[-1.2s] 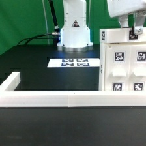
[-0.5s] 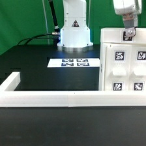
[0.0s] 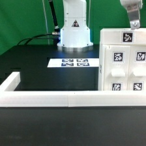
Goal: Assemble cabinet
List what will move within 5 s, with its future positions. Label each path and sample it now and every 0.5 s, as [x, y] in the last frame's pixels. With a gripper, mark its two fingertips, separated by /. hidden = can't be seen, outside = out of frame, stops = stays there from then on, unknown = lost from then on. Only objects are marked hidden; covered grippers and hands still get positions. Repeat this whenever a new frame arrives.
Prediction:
gripper: [137, 28]/[136, 27] [138, 23]/[142, 21] [134, 24]/outside [131, 24]/outside [129, 24]/outside [131, 25]/outside [129, 26]/[141, 23] [128, 31]/[132, 28] [126, 35]/[131, 32] [123, 35]/[132, 32] [115, 35]/[135, 33]

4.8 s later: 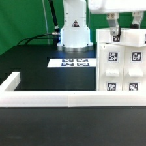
white cabinet body with doors: [123, 70] [124, 70] [125, 71] [126, 71] [126, 70] [127, 70] [125, 70] [123, 70] stops
gripper: [117, 35]/[133, 33] [115, 34]/[138, 33] [115, 34]/[140, 33] [115, 34]/[140, 33] [117, 33]/[137, 33] [122, 33]/[133, 33] [125, 33]/[127, 35] [126, 32]/[124, 35] [134, 19]/[133, 19] outside outside

